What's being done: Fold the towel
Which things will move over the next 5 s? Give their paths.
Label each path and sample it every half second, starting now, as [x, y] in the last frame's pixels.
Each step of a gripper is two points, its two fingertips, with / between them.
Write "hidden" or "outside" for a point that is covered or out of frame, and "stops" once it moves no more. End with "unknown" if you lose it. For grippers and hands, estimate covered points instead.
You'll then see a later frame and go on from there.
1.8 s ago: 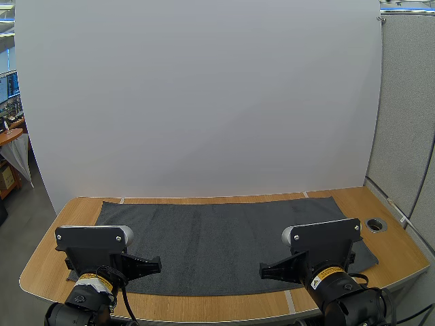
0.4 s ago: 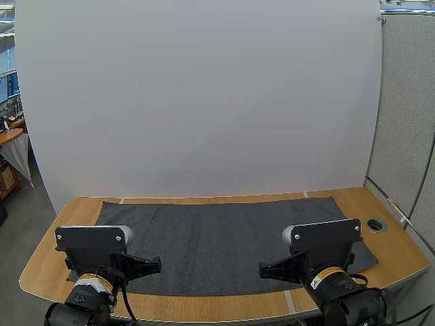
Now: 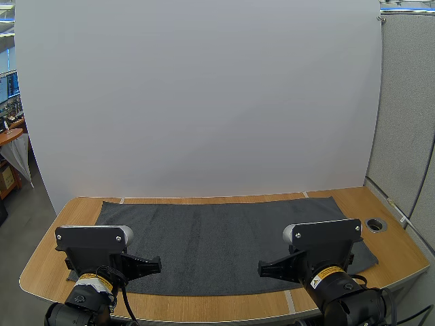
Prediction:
right gripper: [296, 256]/[299, 255] [315, 217]/[318, 217] [325, 215]/[328, 215] [334, 210]/[337, 211] [338, 178]/[341, 178] [340, 149]/[343, 149] [332, 163]/[335, 163] [326, 173]/[329, 172] [348, 170]/[351, 170] [344, 176]/[355, 173] [339, 180]/[357, 180]

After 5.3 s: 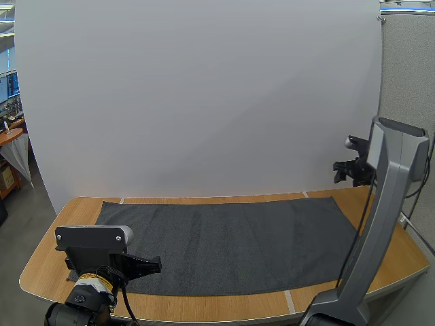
dark grey towel: [222, 246] [222, 246] [222, 246] [222, 246] [222, 246] [222, 246] [222, 246] [222, 246] [222, 245] [217, 245] [206, 246]
right gripper: [335, 183]/[355, 186] [330, 194]/[349, 195] [326, 196]/[343, 196] [321, 198]/[338, 198] [317, 199]/[334, 199] [317, 200]/[332, 200] [321, 202]/[329, 201] [323, 197]/[326, 196] [323, 182]/[325, 182] [302, 169]/[304, 169] [255, 164]/[257, 163]

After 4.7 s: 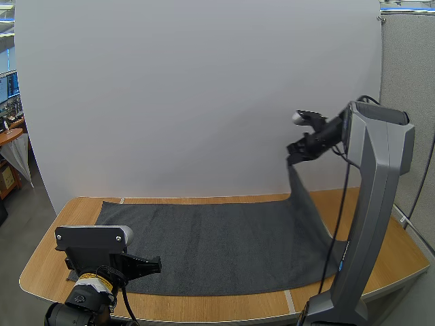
dark grey towel: [214, 245] [200, 246] [192, 246] [184, 246] [176, 246] [169, 247] [166, 247] [164, 248] [163, 249] [161, 248] [158, 248]
right gripper: [288, 164]/[290, 164] [232, 164]/[235, 163] [201, 167]/[203, 166] [170, 170]/[172, 169] [144, 176]/[146, 175] [125, 187]/[127, 186] [117, 191]/[119, 189] [113, 199]/[115, 198] [111, 204]/[113, 203] [108, 202]/[110, 201] [105, 204]/[107, 202]

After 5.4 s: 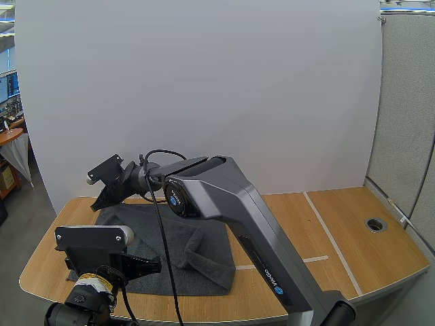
left gripper: [120, 257]/[122, 257] [120, 257]/[122, 257] [120, 257]/[122, 257] [120, 257]/[122, 257] [120, 257]/[122, 257] [120, 257]/[122, 257] [120, 257]/[122, 257] [120, 257]/[122, 257] [120, 257]/[122, 257] [116, 250]/[119, 250] [108, 234]/[110, 234]
right gripper: [104, 209]/[106, 207] [99, 215]/[101, 214] [97, 215]/[99, 214] [93, 216]/[95, 214] [92, 216]/[91, 208] [90, 203]/[85, 189] [99, 165]/[94, 153] [135, 134]/[133, 122] [179, 124]/[178, 104] [226, 123]/[223, 99] [275, 135]/[266, 113]

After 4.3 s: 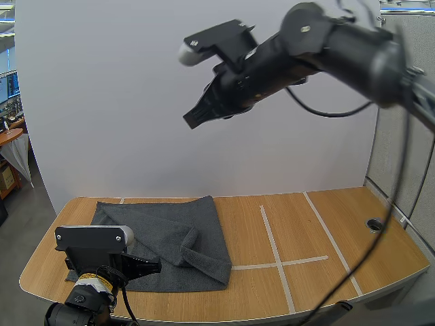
left gripper: [120, 257]/[122, 257] [111, 241]/[114, 241] [102, 225]/[105, 225] [105, 214]/[108, 215] [128, 204]/[132, 206] [156, 206]/[169, 209] [177, 219]/[194, 223] [186, 223]/[202, 229] [186, 227]/[202, 232] [188, 229]/[204, 234] [193, 232]/[202, 235]
right gripper: [206, 118]/[205, 94] [255, 130]/[249, 108] [304, 142]/[292, 121] [316, 166]/[303, 148] [314, 177]/[301, 160] stops

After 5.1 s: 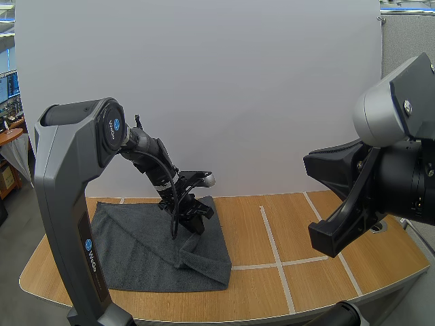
left gripper: [194, 233]/[201, 235] [194, 236]/[199, 237] [192, 234]/[195, 234] [189, 230]/[193, 231] [190, 233]/[197, 235] [191, 237]/[200, 240] [196, 239]/[199, 240] [192, 238]/[195, 239] [170, 240]/[173, 240] [132, 247]/[135, 247] [120, 262]/[123, 262]

